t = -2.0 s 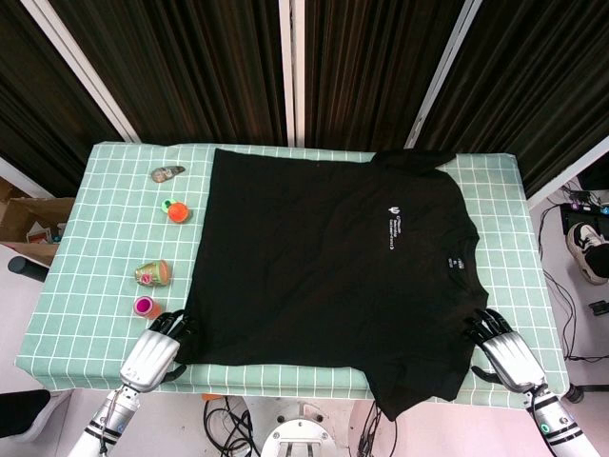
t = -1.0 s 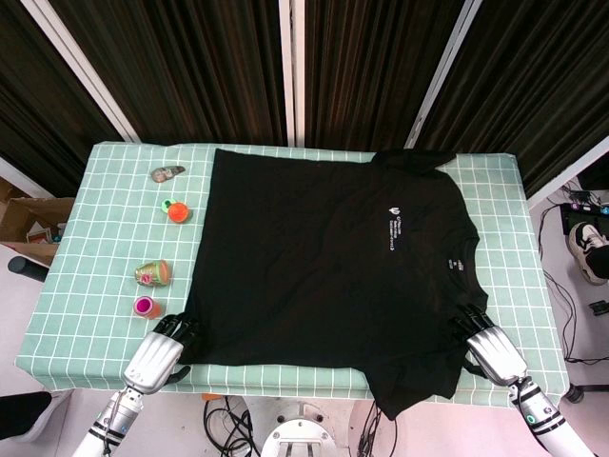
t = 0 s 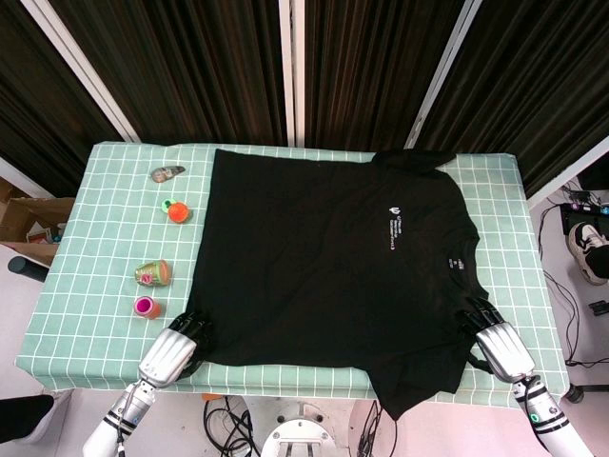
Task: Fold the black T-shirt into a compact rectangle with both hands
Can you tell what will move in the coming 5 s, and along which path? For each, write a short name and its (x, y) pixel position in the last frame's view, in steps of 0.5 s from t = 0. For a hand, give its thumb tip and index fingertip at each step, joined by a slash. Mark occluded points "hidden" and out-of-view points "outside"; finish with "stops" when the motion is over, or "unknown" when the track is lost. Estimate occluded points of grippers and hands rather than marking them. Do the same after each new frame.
black T-shirt: (340, 268) (342, 269) (344, 275) (350, 285) (346, 261) (341, 250) (338, 244) stops
left robot hand: (203, 358)/(211, 338) (196, 350)/(203, 330) (175, 357)/(179, 331) (176, 354)/(177, 344) (186, 289)/(187, 273) (191, 241)/(193, 227) (191, 220)/(192, 207) (198, 216)/(200, 202) (201, 214)/(207, 193) (199, 239)/(209, 196) (198, 282)/(208, 239)
right robot hand: (467, 353)/(460, 328) (477, 353)/(472, 324) (494, 364)/(489, 333) (507, 377)/(502, 345) (496, 321)/(486, 294) (476, 271)/(470, 245) (469, 253)/(464, 228) (464, 246)/(460, 221) (459, 238)/(456, 212) (461, 233)/(458, 180) (478, 250)/(475, 188)

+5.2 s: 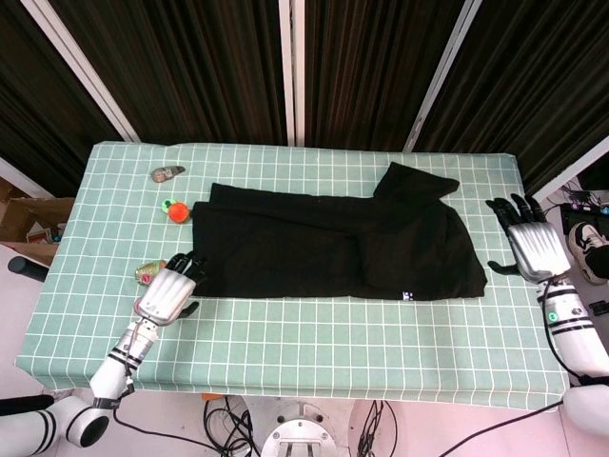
black T-shirt: (340, 242) (340, 242) (340, 242) (340, 243) (340, 243) (337, 262) (335, 281) (336, 289) stops
left robot hand: (198, 304)/(207, 267) (206, 298)/(215, 269) (210, 291)/(219, 271) (211, 289)/(220, 271) (211, 289)/(219, 271) (202, 307)/(210, 289) (194, 325)/(201, 304) (189, 326)/(193, 295) (173, 310)/(177, 281) (163, 310)/(169, 280) (159, 311)/(163, 280)
right robot hand: (488, 263)/(486, 202) (494, 278)/(495, 219) (491, 290)/(489, 246) (481, 303)/(478, 267) (473, 298)/(469, 271) (477, 311)/(474, 288) (484, 330)/(480, 300) (489, 324)/(481, 275) (466, 243)/(458, 213) (434, 214)/(425, 193) (424, 216)/(417, 199)

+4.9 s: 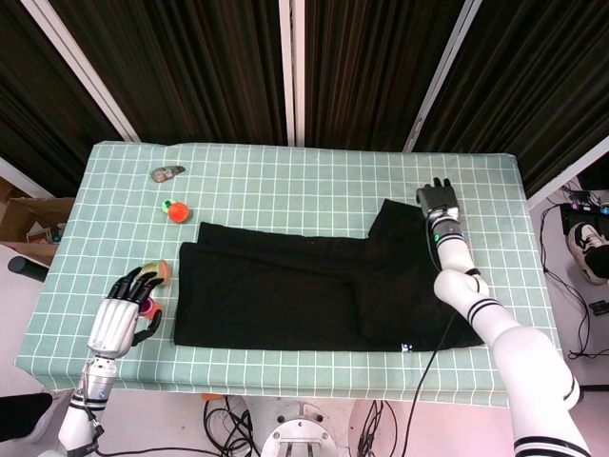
right robot hand: (424, 216)/(418, 199) (422, 214)/(416, 199) (422, 211)/(416, 196) (410, 209)/(405, 193) (397, 233)/(393, 215) (410, 274)/(405, 258) (407, 307)/(404, 285) (430, 294)/(419, 255) (414, 277)/(402, 251) (416, 274)/(409, 254) (425, 276)/(420, 258)

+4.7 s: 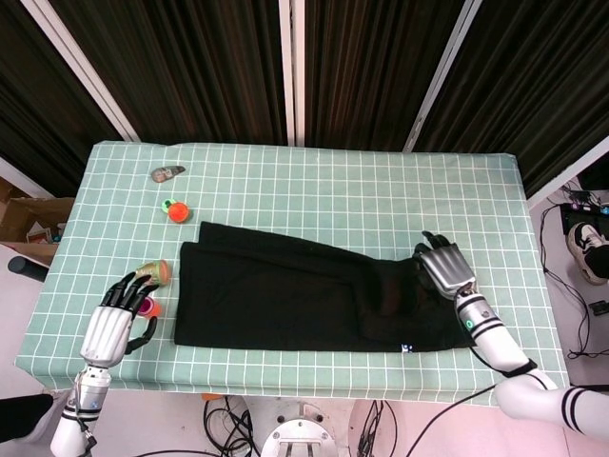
black T-shirt: (326, 296) (337, 298) (341, 299) stops
left robot hand: (155, 317)/(159, 286) (159, 317)/(164, 286) (162, 317)/(167, 286) (162, 318)/(167, 287) (160, 318)/(165, 287) (168, 313)/(175, 281) (174, 295)/(186, 264) (180, 280)/(198, 248) (188, 275)/(212, 241) (202, 273)/(224, 246) (215, 270)/(233, 251)
right robot hand: (419, 273)/(414, 255) (429, 277)/(424, 261) (437, 281)/(432, 263) (440, 286)/(435, 263) (447, 296)/(442, 269) (459, 321)/(455, 292) (475, 330)/(465, 287) (497, 311)/(489, 261) (506, 303)/(504, 253) (510, 306)/(508, 257) (509, 309)/(508, 260)

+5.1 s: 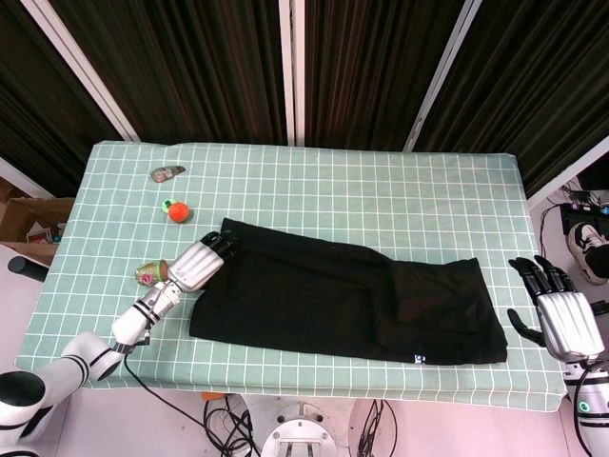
black T-shirt: (343, 299) (344, 300) (337, 299) (313, 295) (305, 295) (324, 296) (347, 295) (356, 297) stops
left robot hand: (217, 269)/(235, 251) (227, 271)/(243, 257) (223, 270)/(237, 259) (189, 266)/(201, 253) (200, 266)/(212, 252) (269, 269)/(281, 256) (344, 270)/(355, 257) (387, 273)/(398, 260) (391, 273)/(404, 255) (333, 268)/(355, 220) (224, 278)/(238, 225)
right robot hand: (509, 309)/(508, 261) (510, 311)/(509, 263) (509, 310)/(508, 263) (508, 306)/(508, 259) (520, 301)/(523, 253) (540, 298)/(548, 249) (557, 301)/(569, 252) (564, 301)/(577, 253) (557, 304)/(567, 255) (507, 309)/(504, 266) (414, 312)/(400, 280)

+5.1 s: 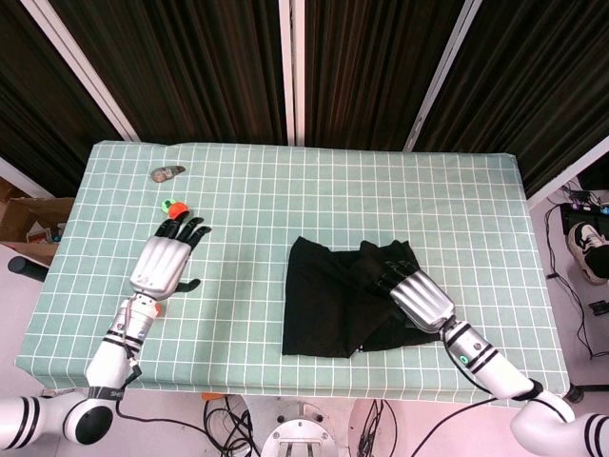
black T-shirt: (359, 299) (359, 299) (359, 299) (361, 299) (362, 300) (362, 300) (363, 300) (369, 297) (375, 293) stops
left robot hand: (200, 281)/(211, 228) (183, 283)/(189, 229) (181, 283)/(187, 231) (176, 285)/(180, 233) (160, 283)/(160, 229) (147, 285)/(145, 232) (143, 287)/(139, 234) (145, 287)/(141, 234) (144, 287)/(140, 234) (140, 288)/(135, 236) (137, 289)/(131, 237)
right robot hand: (393, 312)/(377, 283) (373, 308)/(359, 281) (403, 313)/(390, 287) (440, 331)/(427, 298) (434, 313)/(415, 262) (393, 274)/(375, 239) (391, 269)/(377, 241) (406, 263)/(396, 240) (411, 266)/(394, 228) (412, 263)/(394, 222) (407, 261)/(394, 231)

